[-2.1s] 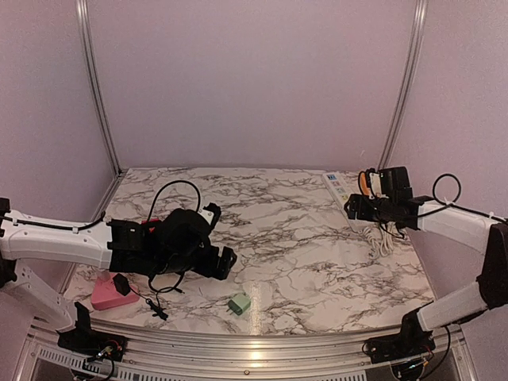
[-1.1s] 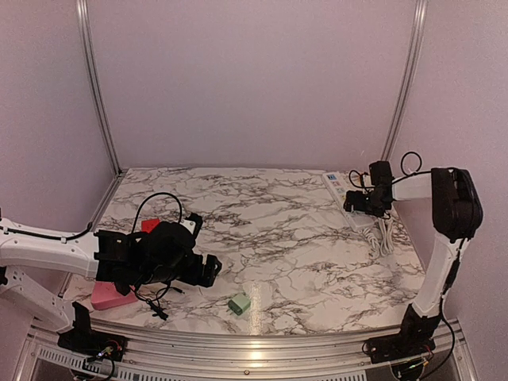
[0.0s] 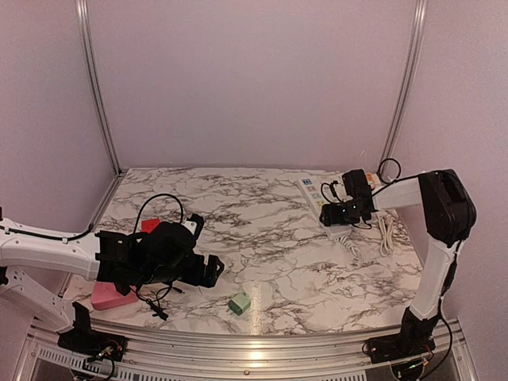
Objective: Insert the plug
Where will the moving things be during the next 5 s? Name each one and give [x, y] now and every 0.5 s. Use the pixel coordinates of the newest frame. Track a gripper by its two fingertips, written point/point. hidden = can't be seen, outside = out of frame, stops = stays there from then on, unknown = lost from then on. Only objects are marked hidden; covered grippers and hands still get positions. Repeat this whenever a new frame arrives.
white power strip with colored sockets: [324, 207] [283, 228] [251, 243] [248, 246] stops
robot's left gripper: [191, 260]/[223, 267] [186, 257]/[218, 263] [155, 247]/[187, 245] [149, 249]/[181, 246] [145, 255]/[176, 249] [144, 266]/[174, 258] [141, 266]/[171, 257] [139, 263]/[168, 252] [132, 260]/[161, 247] [139, 260]/[167, 248] [142, 260]/[171, 249]
robot's right gripper: [320, 220]/[339, 218] [284, 245]/[304, 238] [256, 262]/[276, 250] [253, 263]/[275, 250] [257, 236]/[280, 223] [261, 241]/[284, 227] [261, 242]/[284, 229] [261, 243]/[283, 230] [259, 244]/[282, 231] [259, 249]/[281, 236] [261, 253]/[283, 239]

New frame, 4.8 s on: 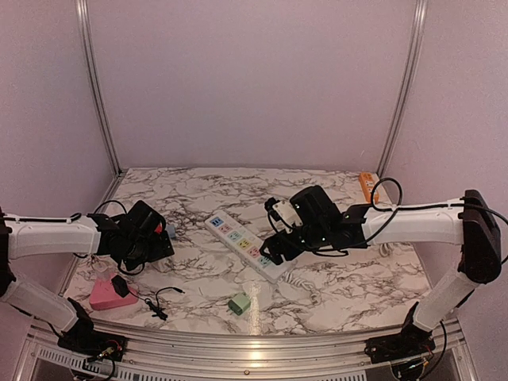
white cube plug adapter: [160, 260] [160, 260] [160, 260] [160, 260] [160, 260] [169, 249] [187, 241] [203, 249] [210, 254] stops
robot's left gripper: [140, 259]/[169, 248] [143, 261]/[169, 251] [149, 257]/[166, 251] [146, 257]/[168, 250] [148, 256]/[167, 251] [154, 250]/[171, 247] [176, 235]/[194, 242] [192, 245]/[211, 261] [196, 248]/[214, 267] [198, 251]/[215, 272] [202, 253]/[219, 274]
robot's right gripper: [260, 251]/[282, 238] [261, 252]/[282, 239] [261, 252]/[282, 239] [260, 253]/[281, 240] [260, 253]/[281, 240] [257, 254]/[277, 241] [246, 253]/[262, 243] [239, 241]/[252, 232] [226, 249]/[237, 235] [223, 255]/[233, 240] [209, 264]/[217, 250]

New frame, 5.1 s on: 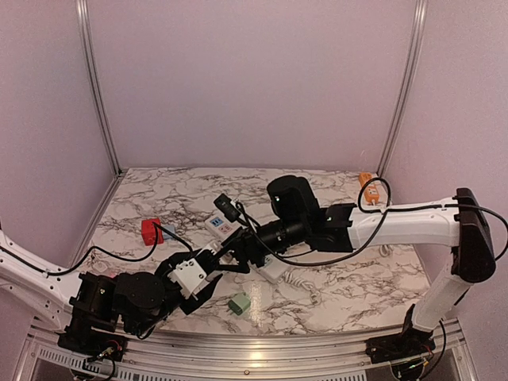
white cube plug adapter: [212, 256] [214, 253] [232, 241] [256, 233] [280, 225] [287, 222] [288, 220] [283, 221] [276, 221] [271, 222] [273, 237]
robot's left gripper: [202, 254]/[220, 275] [195, 249]/[218, 273] [160, 228]/[196, 255] [131, 208]/[164, 209] [127, 204]/[155, 195] [118, 193]/[144, 180] [95, 209]/[122, 194] [86, 195]/[112, 177] [89, 180]/[115, 163] [91, 177]/[116, 163] [100, 159]/[122, 142]
robot's right gripper: [208, 265]/[215, 255] [205, 263]/[210, 255] [230, 245]/[237, 236] [255, 235]/[264, 223] [274, 234]/[284, 220] [285, 227]/[296, 212] [280, 229]/[289, 215] [279, 227]/[287, 218] [273, 226]/[281, 216] [268, 227]/[275, 218] [270, 241]/[278, 232]

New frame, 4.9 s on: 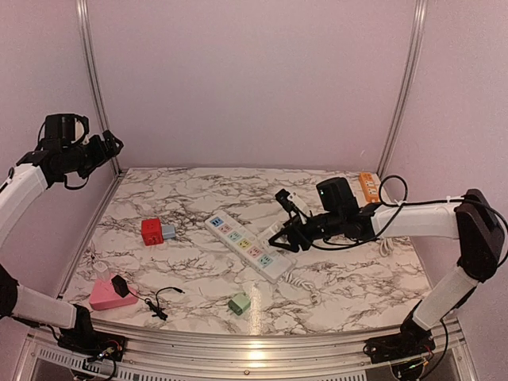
white cube plug adapter: [272, 238] [277, 226] [273, 198] [262, 204] [255, 214] [249, 222] [245, 223] [244, 221] [243, 216] [242, 210] [237, 204]
robot's left gripper: [99, 161]/[122, 145] [108, 153]/[128, 135] [117, 163]/[138, 151] [164, 164]/[184, 162] [213, 176]/[222, 191] [234, 197]/[236, 220] [239, 205]/[241, 228] [241, 212]/[242, 229] [241, 215]/[242, 229] [233, 204]/[237, 220] [225, 194]/[233, 210]
robot's right gripper: [270, 241]/[277, 232] [273, 234]/[281, 225] [270, 199]/[280, 190] [261, 205]/[267, 193] [252, 229]/[253, 215] [249, 232]/[247, 217] [248, 232]/[245, 218] [247, 230]/[244, 216] [247, 229]/[245, 216] [241, 216]/[244, 203] [237, 191]/[245, 188]

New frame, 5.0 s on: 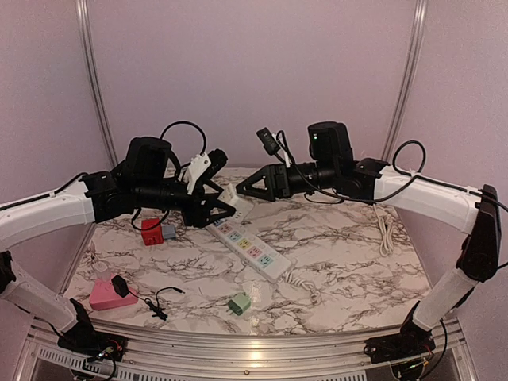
white cube plug adapter: [236, 203] [229, 201] [224, 200] [221, 201] [222, 205] [228, 205] [227, 208] [225, 214] [223, 221] [223, 223] [230, 221]
robot's left gripper: [224, 194]/[233, 210] [216, 191]/[228, 207] [216, 191]/[228, 207] [214, 192]/[227, 208] [209, 186]/[231, 212] [179, 167]/[208, 183] [147, 185]/[172, 186] [148, 200]/[171, 200] [149, 200]/[172, 199] [169, 193]/[183, 196] [199, 203]/[197, 213]
robot's right gripper: [237, 189]/[246, 188] [229, 189]/[241, 192] [223, 188]/[237, 191] [217, 194]/[229, 197] [217, 196]/[228, 198] [227, 198]/[239, 195] [225, 205]/[236, 198] [219, 216]/[230, 206] [219, 220]/[229, 211] [217, 219]/[221, 209] [244, 243]/[233, 221]

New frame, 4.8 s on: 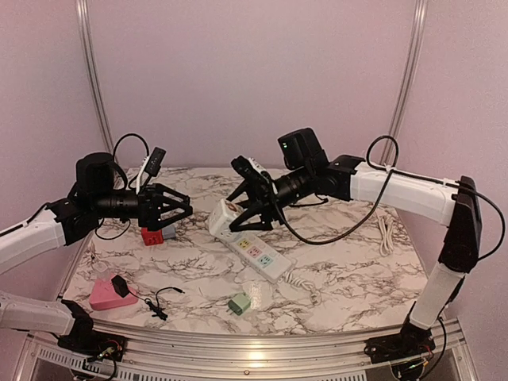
white cube plug adapter: [227, 220] [238, 224] [236, 220] [234, 217] [233, 216] [232, 217] [228, 214] [216, 201] [204, 187] [199, 183] [199, 187]
robot's left gripper: [189, 200]/[191, 210] [218, 213]/[212, 220] [233, 220]/[222, 226] [232, 223]/[223, 227] [230, 222]/[221, 225] [233, 222]/[224, 226] [232, 220]/[224, 223] [218, 195]/[217, 203] [192, 179]/[202, 193] [192, 176]/[204, 197] [188, 178]/[201, 200]
robot's right gripper: [230, 228]/[224, 211] [250, 241]/[239, 213] [243, 237]/[233, 209] [241, 234]/[232, 206] [238, 231]/[230, 203] [237, 235]/[230, 206] [237, 232]/[231, 203] [229, 214]/[232, 180] [214, 174]/[219, 167] [205, 176]/[212, 185] [204, 180]/[209, 190]

